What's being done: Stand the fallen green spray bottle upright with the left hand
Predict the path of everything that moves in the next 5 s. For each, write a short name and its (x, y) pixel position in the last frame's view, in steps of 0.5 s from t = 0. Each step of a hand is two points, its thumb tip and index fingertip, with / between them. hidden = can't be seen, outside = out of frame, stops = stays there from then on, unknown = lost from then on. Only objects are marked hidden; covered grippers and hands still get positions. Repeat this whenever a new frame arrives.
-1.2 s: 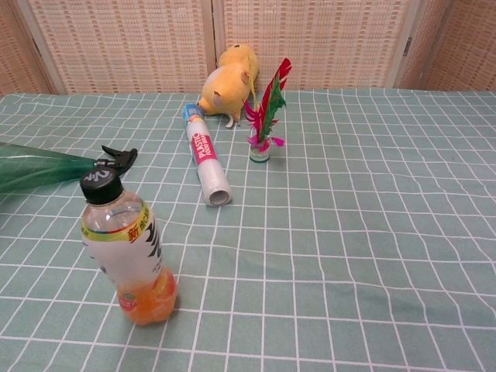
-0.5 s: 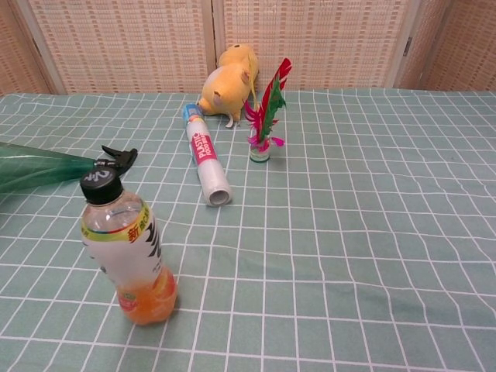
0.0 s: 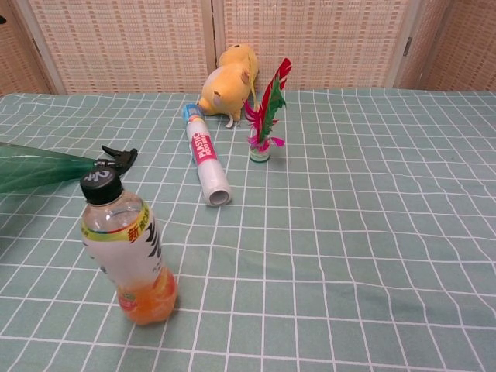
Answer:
green spray bottle: (47, 166) (47, 166) (47, 166) (47, 166) (47, 166) (45, 167) (42, 169) (45, 152) (40, 117) (36, 83) (62, 69)
left robot hand: (0, 97)/(6, 21) (62, 126)/(85, 64) (84, 150)/(101, 100) (88, 168)/(101, 124) (86, 176)/(98, 133) (85, 179)/(94, 143) (85, 176)/(86, 151) (90, 147)/(88, 126) (67, 85)/(61, 65) (29, 22)/(19, 5) (30, 4)/(19, 0)

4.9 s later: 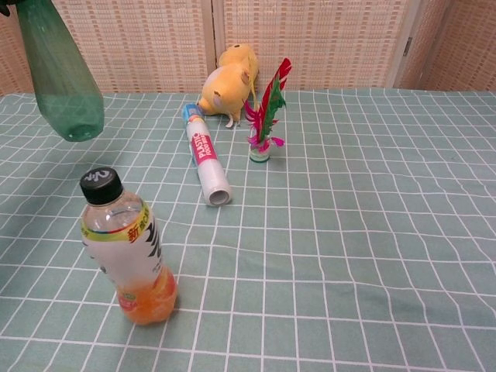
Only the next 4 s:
green spray bottle: (60, 66) (77, 74) (98, 76) (105, 88) (104, 96) (98, 97) stops
left robot hand: (23, 0)/(15, 0) (58, 12)/(42, 1) (82, 20)/(69, 8) (91, 36)/(79, 16) (90, 43)/(76, 17) (80, 41)/(64, 21) (64, 44)/(57, 32) outside outside

